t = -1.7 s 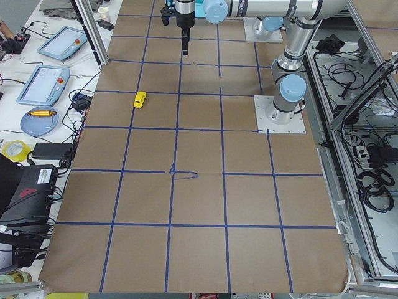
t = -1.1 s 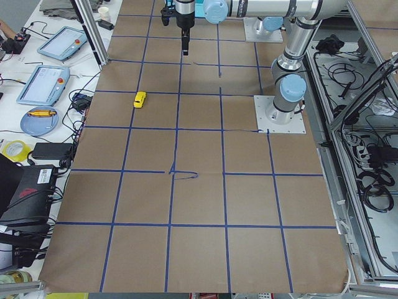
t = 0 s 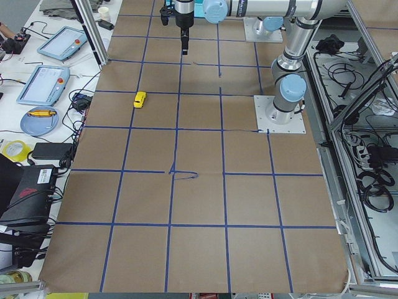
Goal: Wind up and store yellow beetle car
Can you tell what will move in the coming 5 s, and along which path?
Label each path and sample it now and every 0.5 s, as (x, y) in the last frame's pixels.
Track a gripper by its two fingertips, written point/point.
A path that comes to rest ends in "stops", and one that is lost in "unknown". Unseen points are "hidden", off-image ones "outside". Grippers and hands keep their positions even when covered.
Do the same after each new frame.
robot's left gripper: (185, 55)/(185, 43) (185, 56)/(185, 43) (185, 56)/(185, 44) (185, 56)/(185, 44) (175, 58)/(178, 46) (166, 70)/(178, 62) (158, 83)/(174, 79) (140, 89)/(157, 89) (128, 92)/(144, 92) (128, 93)/(144, 94) (130, 97)/(145, 97)

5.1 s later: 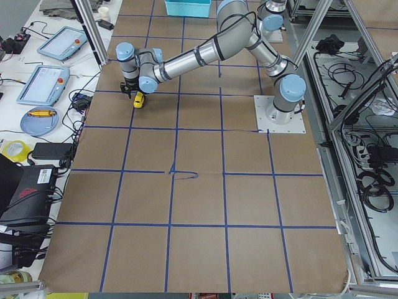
yellow beetle toy car: (140, 99) (140, 99) (140, 99) (139, 100) (139, 100) (139, 101) (139, 101) (138, 103) (138, 104) (137, 107) (137, 110)
robot's left gripper: (131, 98)/(145, 98) (133, 98)/(144, 98) (135, 98)/(142, 98) (136, 98)/(143, 98) (136, 98)/(143, 98) (136, 99)/(143, 99) (136, 99)/(143, 100) (135, 100)/(142, 101) (135, 102)/(142, 102) (134, 105)/(141, 105) (134, 107)/(142, 108)
robot's right gripper: outside outside (185, 2)/outside outside outside (180, 4)/outside (181, 6)/outside (180, 2)/outside outside outside outside

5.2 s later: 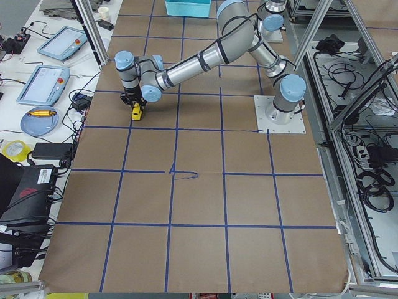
yellow beetle toy car: (137, 111) (137, 114) (136, 116) (138, 111) (147, 84) (156, 56) (164, 27) (165, 22) (165, 20) stops
robot's left gripper: (134, 109)/(141, 110) (134, 112)/(141, 113) (133, 115)/(141, 116) (133, 116)/(141, 116) (128, 113)/(143, 114) (127, 112)/(143, 113) (128, 103)/(145, 101) (130, 91)/(143, 82) (137, 78)/(144, 65) (156, 62)/(161, 49) (179, 61)/(182, 48)
robot's right gripper: outside outside outside outside outside outside outside outside outside outside (175, 5)/outside

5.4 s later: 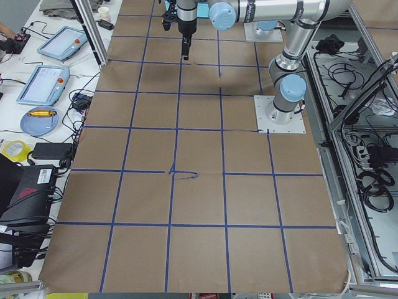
yellow beetle toy car: (165, 19) (165, 19) (166, 19) (166, 19) (166, 16) (163, 9) (160, 2) hidden hidden hidden hidden
robot's left gripper: (186, 60)/(189, 47) (188, 59)/(190, 45) (186, 53)/(189, 41) stops
robot's right gripper: (172, 10)/(161, 4) (172, 16)/(161, 12) (173, 18)/(163, 15) (172, 21)/(164, 18) (171, 21)/(165, 19) (167, 15)/(161, 12) (165, 4)/(159, 1) outside outside outside (192, 2)/(187, 2)

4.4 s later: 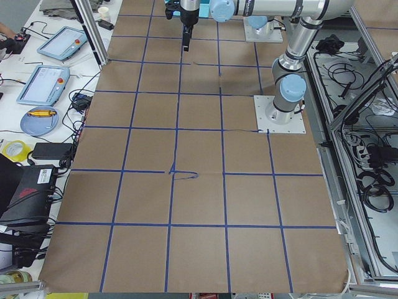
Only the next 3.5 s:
robot's right gripper: outside (192, 1)/(187, 2) (192, 3)/(186, 3) outside outside outside outside outside

